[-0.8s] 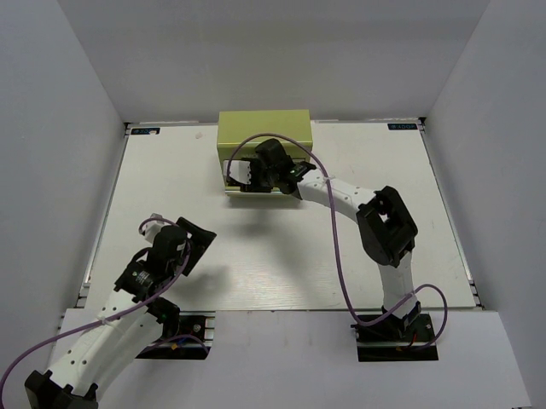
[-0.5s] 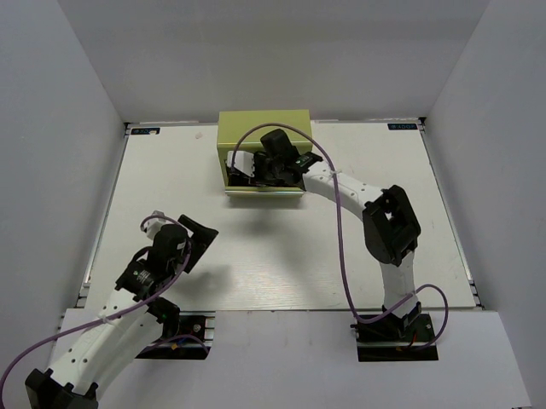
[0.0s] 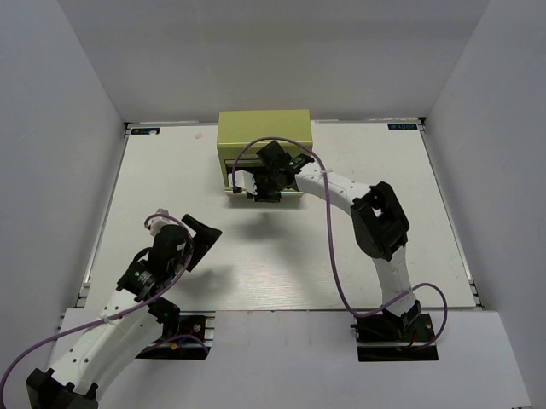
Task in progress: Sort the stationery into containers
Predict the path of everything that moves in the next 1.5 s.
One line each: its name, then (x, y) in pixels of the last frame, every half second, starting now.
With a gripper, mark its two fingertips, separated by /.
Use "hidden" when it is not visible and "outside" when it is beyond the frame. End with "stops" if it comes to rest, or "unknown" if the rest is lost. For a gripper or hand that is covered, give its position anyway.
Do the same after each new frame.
green toolbox drawer: (264, 181) (265, 170) stops
robot's left gripper: (203, 250)/(219, 232) (204, 249)/(220, 231) (207, 241)/(224, 225) (216, 218)/(237, 210)
robot's right gripper: (260, 200)/(260, 200) (268, 176)/(268, 176) (272, 191)/(274, 183) (307, 154)/(328, 134)

